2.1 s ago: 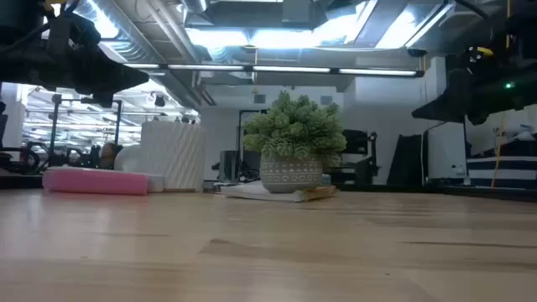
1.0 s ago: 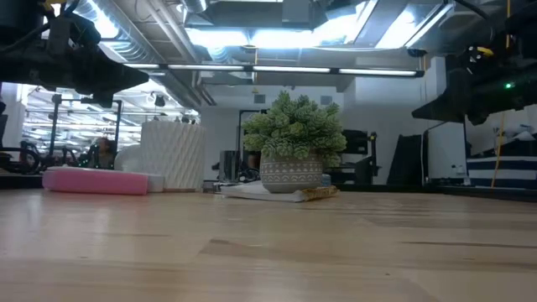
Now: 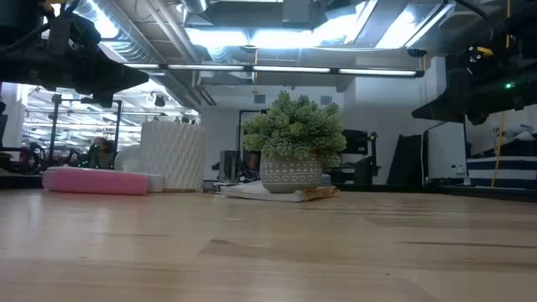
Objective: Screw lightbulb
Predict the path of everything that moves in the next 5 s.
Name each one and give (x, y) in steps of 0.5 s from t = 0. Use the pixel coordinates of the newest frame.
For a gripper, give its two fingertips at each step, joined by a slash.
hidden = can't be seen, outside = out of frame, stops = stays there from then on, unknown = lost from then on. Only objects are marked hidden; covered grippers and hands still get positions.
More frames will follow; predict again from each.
robot's left gripper: (147, 81)/(147, 81) (147, 81)/(147, 81) (148, 54)/(148, 54) (160, 38)/(160, 38) (207, 22)/(207, 22) (229, 18)/(229, 18) (223, 60)/(226, 55) (176, 69)/(183, 67) (136, 108)/(146, 103) (114, 138)/(127, 133) (121, 162)/(136, 158)
robot's right gripper: (412, 117)/(412, 117) (412, 115)/(412, 115) (408, 103)/(408, 103) (400, 77)/(401, 78) (394, 87)/(394, 87) stops

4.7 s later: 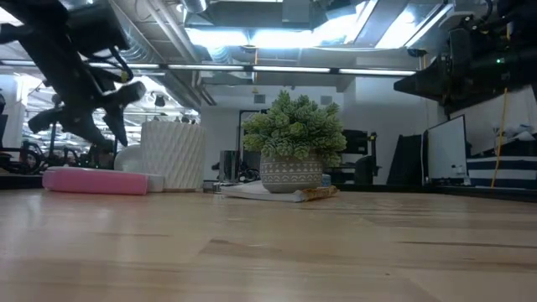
white light bulb: (129, 168) (129, 168) (141, 169) (152, 169) (158, 169) (159, 169) (168, 155) (183, 134) (173, 147) (167, 161) (167, 168)
white textured lampshade: (173, 156) (175, 156) (189, 158) (204, 158) (212, 159) (214, 159) (217, 159) (223, 159) stops
chrome lamp base: (229, 175) (229, 175) (233, 175) (242, 175) stops
robot's left gripper: (113, 149)/(127, 145) (122, 169)/(136, 166) (134, 178)/(148, 176) (140, 185)/(154, 183) (137, 188)/(150, 187) (137, 190)/(149, 190) (146, 178)/(155, 176) (161, 144)/(169, 138) (135, 150)/(145, 141) (125, 194)/(136, 185) (122, 201)/(139, 188)

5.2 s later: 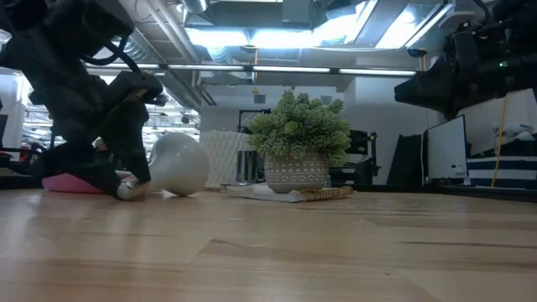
green plant in patterned pot: (297, 143) (297, 143) (297, 143) (296, 143) (296, 143) (295, 143) (295, 143) (300, 142) (317, 136) (330, 136) (339, 143)
robot's right gripper: (394, 91)/(395, 98) (380, 90)/(378, 99) (342, 96)/(339, 106) (332, 111)/(331, 119) (325, 119)/(325, 120) (325, 119)/(325, 119) (322, 107)/(322, 114) (321, 119)/(322, 123) (321, 112)/(321, 112) (334, 92)/(335, 92) (346, 104)/(346, 104)

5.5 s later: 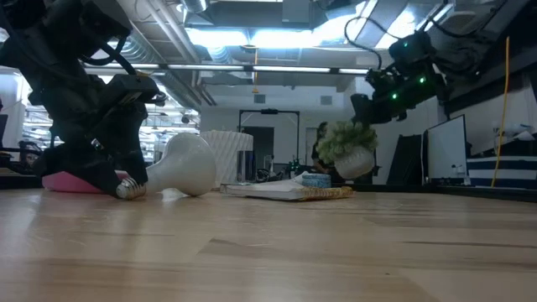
green plant in patterned pot: (348, 149) (345, 158) (346, 160) (349, 161) (356, 162) stops
gold spiral notebook: (289, 191) (289, 191) (289, 191) (289, 191) (289, 191) (289, 191) (289, 191) (289, 191) (298, 191) (343, 191) (358, 190)
robot's right gripper: (349, 122)/(349, 122) (346, 144)/(347, 144) (348, 148)/(350, 148) (349, 148)/(356, 148) (350, 135)/(357, 135) (338, 128)/(344, 131) (308, 109)/(310, 116) (300, 164)/(304, 168) (314, 190)/(318, 192) (355, 189)/(360, 186) (381, 176)/(386, 169)

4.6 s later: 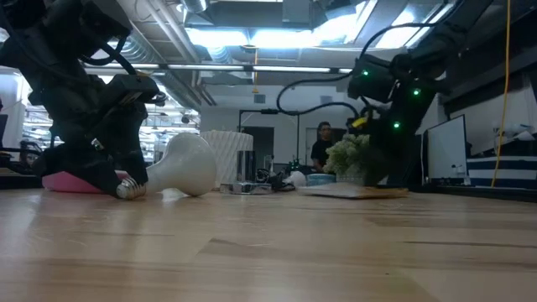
gold spiral notebook: (352, 190) (358, 190) (358, 190) (363, 191) (391, 191) (419, 191) stops
robot's right gripper: (367, 186)/(372, 181) (376, 171)/(381, 164) (324, 146)/(330, 148) (326, 188)/(332, 188) (363, 197)/(367, 191) (380, 187)/(383, 179) (371, 169)/(376, 162) (359, 119)/(364, 116) (357, 88)/(362, 87) (354, 82)/(359, 81) (345, 71)/(351, 70)

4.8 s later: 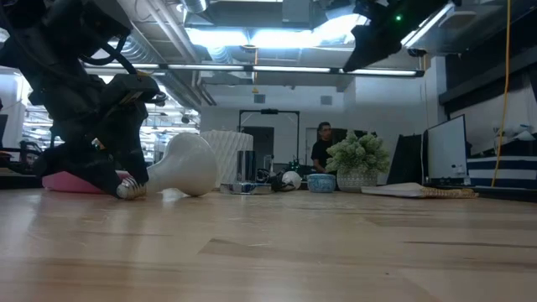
chrome lamp base: (246, 175) (246, 175) (246, 175) (246, 175) (246, 175) (246, 175) (246, 175) (246, 175) (246, 175) (259, 176) (280, 177)
robot's right gripper: (344, 70)/(350, 70) (338, 69)/(342, 71) (305, 106)/(308, 111) (279, 117)/(281, 123) (276, 114)/(279, 119) (267, 113)/(272, 117) (268, 115)/(272, 117) (252, 133)/(257, 134) (241, 147)/(246, 148) (256, 162)/(260, 162) (287, 158)/(289, 162)

